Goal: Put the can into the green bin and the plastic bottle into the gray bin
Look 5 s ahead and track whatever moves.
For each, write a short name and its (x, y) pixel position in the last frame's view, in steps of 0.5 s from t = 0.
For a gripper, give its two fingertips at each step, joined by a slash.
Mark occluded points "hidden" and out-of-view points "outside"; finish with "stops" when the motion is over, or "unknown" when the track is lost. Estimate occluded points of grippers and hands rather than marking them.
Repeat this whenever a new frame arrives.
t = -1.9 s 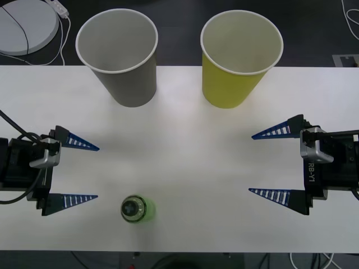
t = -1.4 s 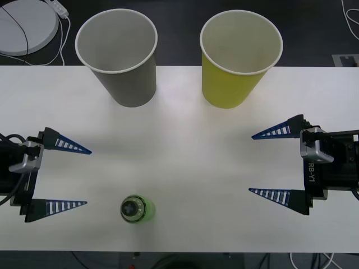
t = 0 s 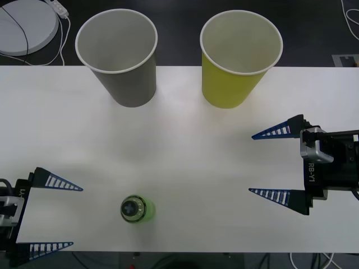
green plastic bottle with black cap: (137, 209) (137, 209) (137, 209) (137, 209) (137, 209) (137, 209) (138, 209) (137, 208) (136, 203) (125, 192) (104, 183)
robot's left gripper: (74, 242)/(83, 193) (88, 238)/(94, 191) (102, 237)/(107, 191) (118, 234)/(121, 189) (135, 231)/(136, 186) (150, 230)/(148, 185) (152, 220)/(151, 195) (153, 214)/(152, 202) (152, 209)/(151, 197) (141, 198)/(141, 185) (122, 185)/(121, 172)

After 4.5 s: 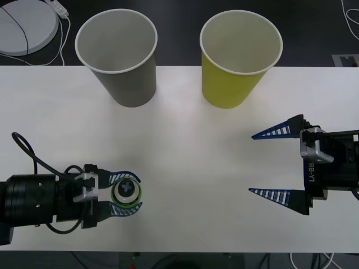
green plastic bottle with black cap: (127, 193) (106, 183) (84, 167) (63, 150) (41, 133) (23, 108) (11, 77) (3, 49) (0, 32) (11, 18) (36, 8)
robot's left gripper: (142, 199)/(142, 186) (123, 185)/(122, 173) (105, 170)/(103, 158) (84, 149)/(81, 138) (63, 125)/(57, 115) (46, 98)/(37, 89) (31, 66)/(21, 57) (22, 33)/(12, 25) (13, 18)/(4, 10) (31, 10)/(23, 1) outside

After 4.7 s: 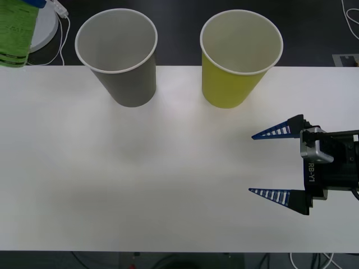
green plastic bottle with black cap: (19, 11) (50, 5) (71, 2) (89, 0) (105, 4) (123, 36) (133, 55) (134, 58) stops
robot's left gripper: (46, 2)/outside outside outside outside outside outside outside outside (115, 7)/outside (104, 26)/(79, 2) (96, 57)/(75, 32)

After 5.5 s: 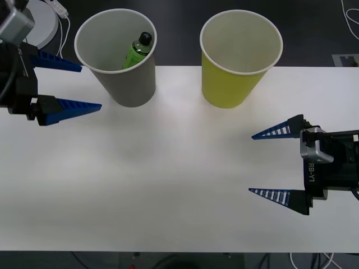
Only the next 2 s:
robot's left gripper: (100, 111)/(83, 75) (100, 158)/(91, 113) (89, 178)/(86, 130) (68, 183)/(71, 135) (61, 187)/(66, 138)

